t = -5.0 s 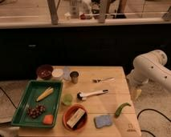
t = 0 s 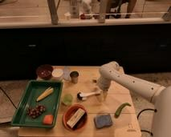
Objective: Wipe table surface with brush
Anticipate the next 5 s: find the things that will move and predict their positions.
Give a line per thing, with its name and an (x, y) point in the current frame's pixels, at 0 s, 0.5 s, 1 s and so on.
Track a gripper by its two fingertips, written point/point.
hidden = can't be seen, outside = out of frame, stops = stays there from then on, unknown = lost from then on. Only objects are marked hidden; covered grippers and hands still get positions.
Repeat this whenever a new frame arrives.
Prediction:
white dish brush with black bristles: (92, 95) (92, 95) (94, 95) (95, 95) (97, 96) (100, 96) (103, 95) (104, 95) (101, 94) (99, 93) (102, 98)
robot's right gripper: (102, 101)/(97, 87) (102, 102)/(97, 88) (101, 101)/(97, 89) (101, 98)/(99, 93) (104, 95)/(103, 94) (108, 95)/(107, 94) (111, 96)/(110, 94) (112, 96)/(112, 94) (113, 91)/(113, 90) (107, 91)/(106, 89) (110, 97)/(109, 95)

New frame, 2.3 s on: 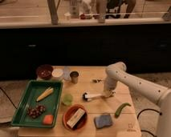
white dish brush with black bristles: (98, 96) (102, 95) (104, 95) (102, 94) (100, 93) (100, 95) (105, 95) (104, 91) (96, 95) (100, 97) (110, 92)
robot's right gripper: (106, 95)/(105, 94) (109, 95)/(109, 94) (112, 96)/(111, 95) (114, 94)/(113, 92) (110, 90)/(109, 88) (107, 95)/(106, 94) (116, 95)/(115, 94) (112, 89)/(111, 88) (102, 93)/(101, 92) (107, 95)/(106, 94) (120, 91)/(119, 90)

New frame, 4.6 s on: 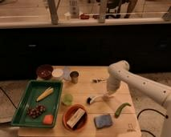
white dish brush with black bristles: (102, 97) (112, 91) (107, 93) (101, 95) (98, 96) (107, 93) (111, 92) (101, 94) (99, 95) (109, 94) (109, 91)
robot's right gripper: (110, 95)/(109, 94) (120, 91)/(119, 90) (117, 90)/(116, 89) (104, 94)/(103, 92) (106, 96)/(105, 94) (118, 94)/(117, 93) (118, 92)/(118, 91) (106, 93)/(105, 92) (104, 94)/(103, 93) (116, 92)/(115, 91) (117, 88)/(117, 87)

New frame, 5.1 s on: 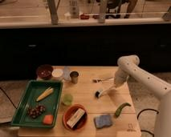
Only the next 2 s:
white dish brush with black bristles: (109, 90) (97, 89) stops
robot's right gripper: (116, 88)/(115, 87) (103, 88)/(103, 87) (103, 90)/(103, 89) stops

